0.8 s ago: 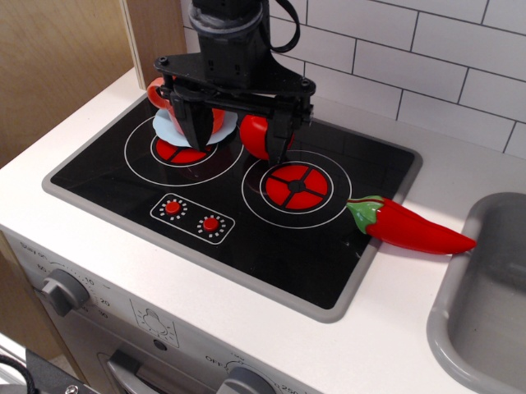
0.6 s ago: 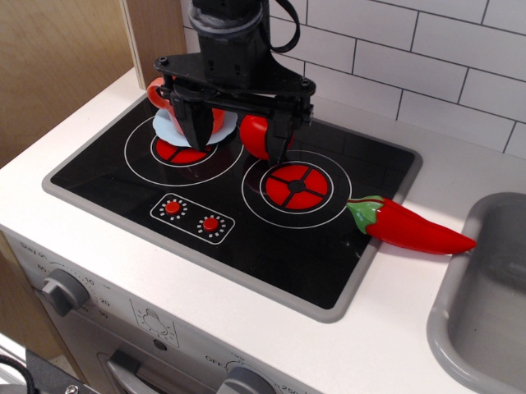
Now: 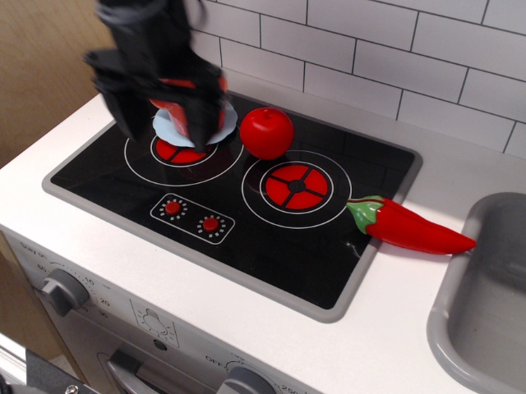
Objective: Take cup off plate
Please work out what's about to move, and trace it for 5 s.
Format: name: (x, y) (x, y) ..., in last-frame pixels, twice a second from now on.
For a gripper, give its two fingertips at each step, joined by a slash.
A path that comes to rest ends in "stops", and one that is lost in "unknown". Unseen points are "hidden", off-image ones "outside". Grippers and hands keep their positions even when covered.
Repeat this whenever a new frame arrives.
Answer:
red cup: (192, 103) (192, 103) (192, 103) (192, 103) (192, 103) (192, 102) (192, 101) (196, 90) (202, 73) (214, 115) (244, 157)
black robot gripper: (135, 138)/(202, 149) (98, 88)/(138, 114) (110, 77)/(138, 103) (122, 67)/(138, 93) (133, 56)/(138, 82) (141, 76)/(143, 95) (148, 97)/(147, 109) (154, 97)/(152, 105) (159, 83)/(157, 91) (168, 124)/(166, 132) (197, 164)/(195, 173)

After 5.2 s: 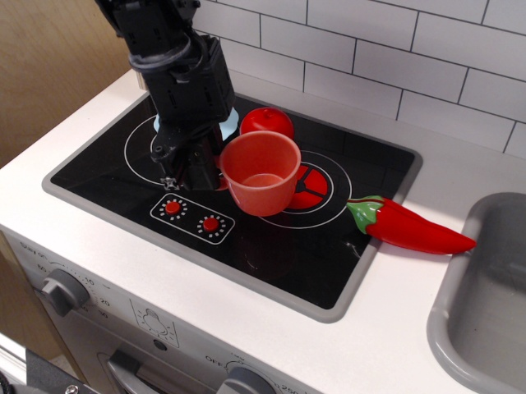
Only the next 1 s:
red cup: (256, 173) (242, 177) (215, 163)
black robot gripper: (209, 180)/(206, 189) (195, 183)/(193, 192) (171, 169)/(168, 178)

